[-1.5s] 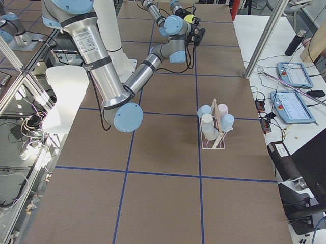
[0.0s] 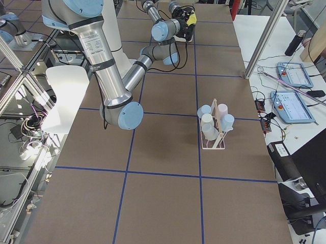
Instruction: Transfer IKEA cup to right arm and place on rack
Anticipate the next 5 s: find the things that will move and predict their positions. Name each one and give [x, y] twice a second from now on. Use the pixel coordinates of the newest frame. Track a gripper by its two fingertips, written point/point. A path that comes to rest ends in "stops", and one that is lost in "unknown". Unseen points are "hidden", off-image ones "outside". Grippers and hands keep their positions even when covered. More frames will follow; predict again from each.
yellow cup: [191, 20] [190, 20] [189, 20] [188, 21] [187, 23] [187, 26] [191, 35] [207, 67] [224, 99] [235, 121] [232, 124]
robot's left gripper: [185, 21]/[186, 21] [183, 23]/[184, 22] [183, 23]/[183, 23] [182, 23]/[182, 23] [181, 24]/[181, 23] [180, 26]/[185, 18] [181, 25]/[189, 14] [184, 26]/[191, 15] [186, 29]/[194, 18] [187, 31]/[194, 20] [187, 32]/[194, 21]
robot's right gripper: [192, 13]/[188, 28] [192, 13]/[188, 28] [192, 13]/[187, 29] [191, 14]/[187, 29] [190, 16]/[187, 27] [189, 19]/[186, 30] [193, 27]/[189, 38] [215, 59]/[212, 70] [239, 93]/[237, 105] [238, 117]/[240, 128] [236, 119]/[238, 130]

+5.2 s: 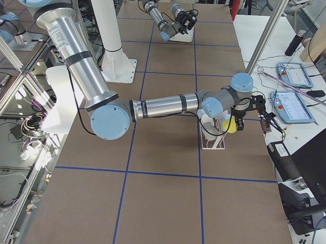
yellow cup: [231, 125] [231, 125] [231, 126] [230, 128] [229, 130] [229, 132] [229, 133] [229, 135] hidden hidden hidden
robot's left gripper: [187, 32]/[194, 21] [187, 32]/[194, 21] [187, 32]/[194, 21] [187, 32]/[194, 21] [187, 32]/[194, 21] [187, 32]/[194, 21] [192, 35]/[197, 25] [206, 23]/[208, 16] [214, 6]/[213, 6] outside outside
robot's right gripper: [236, 118]/[238, 129] [237, 117]/[239, 127] [236, 120]/[238, 130] [235, 121]/[237, 131] [233, 124]/[236, 133] [232, 121]/[235, 134] [235, 118]/[239, 132] [238, 126]/[243, 142] [233, 134]/[238, 151] [230, 135]/[234, 152] [221, 140]/[225, 157]

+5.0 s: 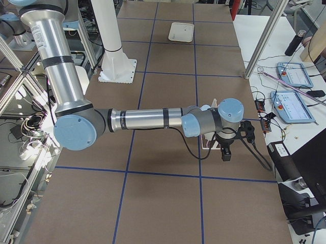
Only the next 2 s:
robot's right gripper: [220, 140]/[223, 158] [204, 138]/[207, 155] [199, 142]/[204, 159] stops

